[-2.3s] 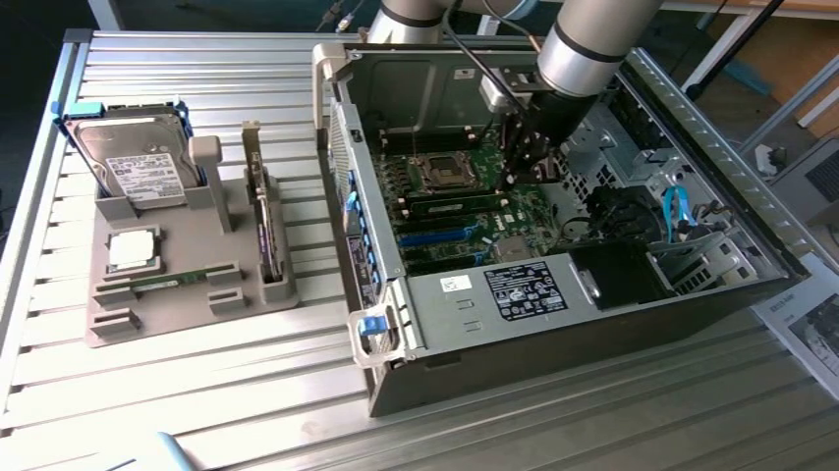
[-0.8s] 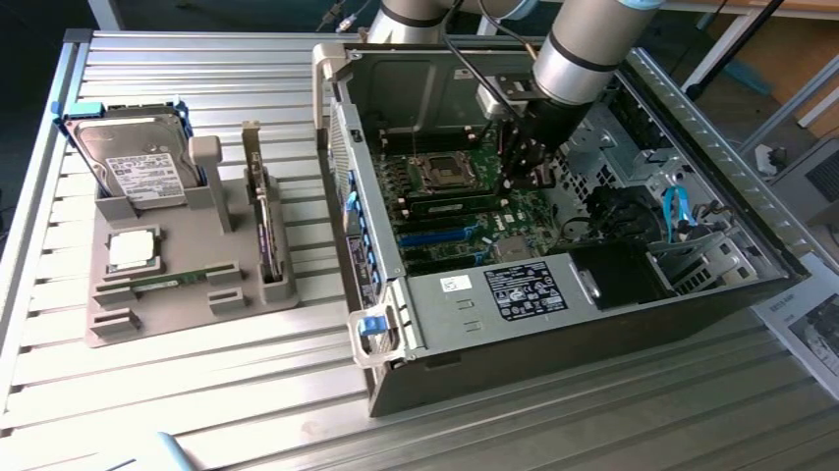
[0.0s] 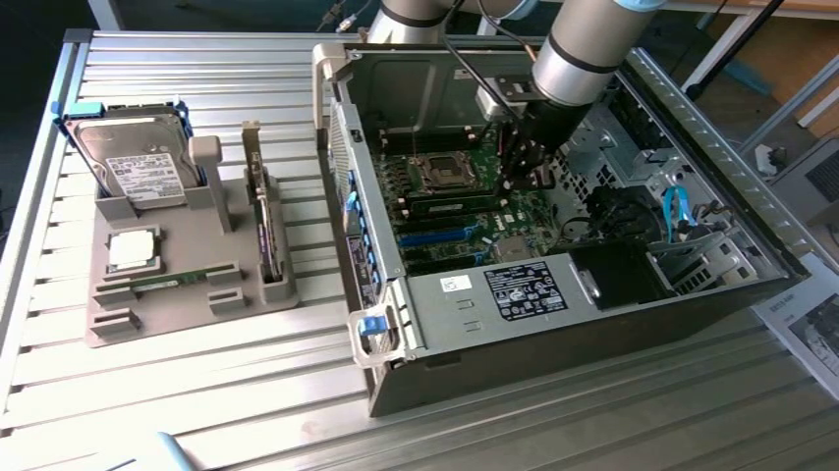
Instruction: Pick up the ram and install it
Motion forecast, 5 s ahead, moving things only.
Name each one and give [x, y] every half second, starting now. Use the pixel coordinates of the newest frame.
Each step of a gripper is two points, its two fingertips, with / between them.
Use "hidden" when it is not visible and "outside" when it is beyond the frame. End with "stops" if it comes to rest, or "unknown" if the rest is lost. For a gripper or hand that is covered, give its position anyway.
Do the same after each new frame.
black robot gripper: [501, 198]/[499, 192] [502, 196]/[500, 191] [502, 195]/[501, 189] [503, 193]/[502, 188] [500, 192]/[499, 187] [493, 192]/[492, 187] [486, 192]/[484, 187] [478, 193]/[476, 188] [469, 194]/[468, 189] [460, 195]/[459, 190] [459, 195]/[458, 190]

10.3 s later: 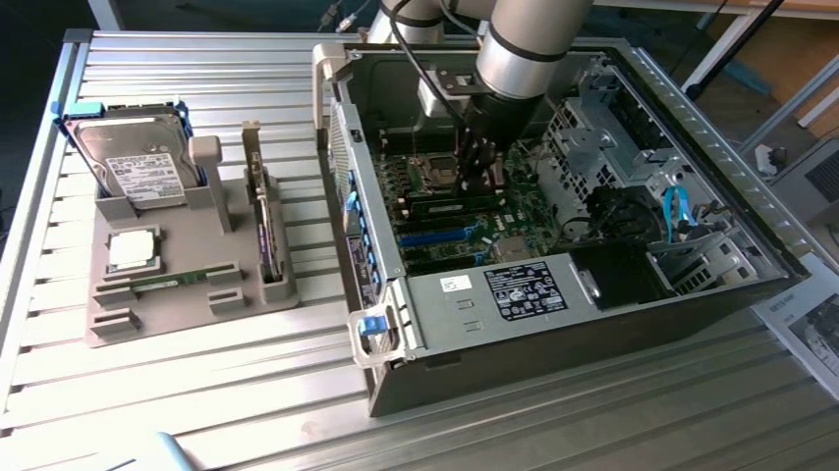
black robot gripper: [459, 195]/[458, 190] [452, 196]/[451, 190] [438, 197]/[437, 192] [432, 198]/[430, 193] [427, 199]/[426, 194] [423, 200]/[421, 195] [418, 201]/[417, 196] stops

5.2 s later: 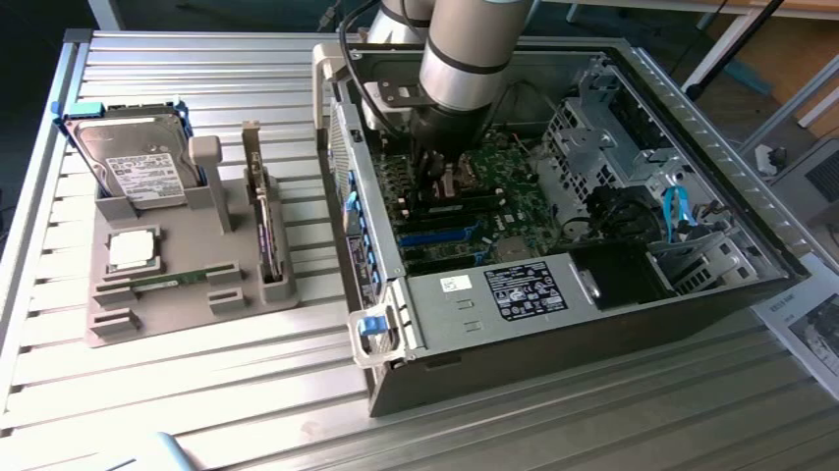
black robot gripper: [416, 205]/[414, 200] [416, 205]/[414, 200] [416, 206]/[414, 201] [416, 207]/[414, 202] [416, 208]/[414, 203] [416, 206]/[414, 201] [416, 201]/[415, 196] [419, 191]/[417, 186] [422, 181]/[420, 176] [425, 171]/[424, 166] [427, 165]/[426, 160]

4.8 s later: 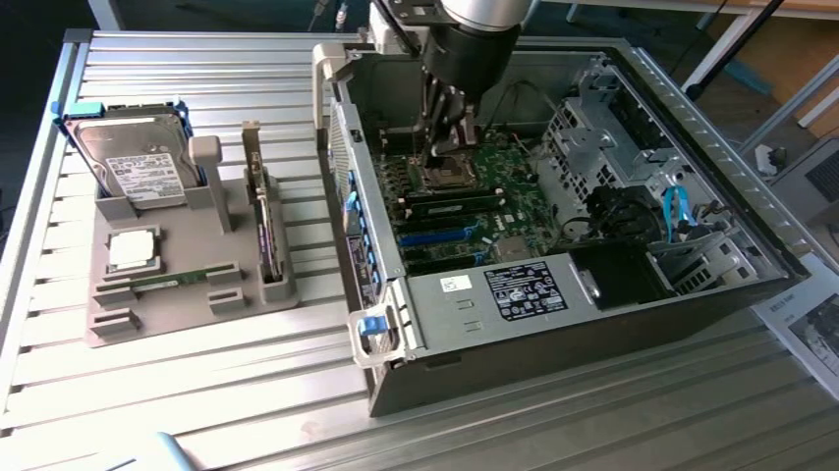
black robot gripper: [427, 165]/[426, 160] [427, 165]/[426, 160] [432, 164]/[430, 159] [439, 164]/[438, 158] [452, 162]/[451, 157] [466, 161]/[465, 156] [479, 159]/[478, 154] [491, 157]/[489, 152] [495, 157]/[494, 152] [498, 155]/[496, 150] [502, 148]/[501, 143]

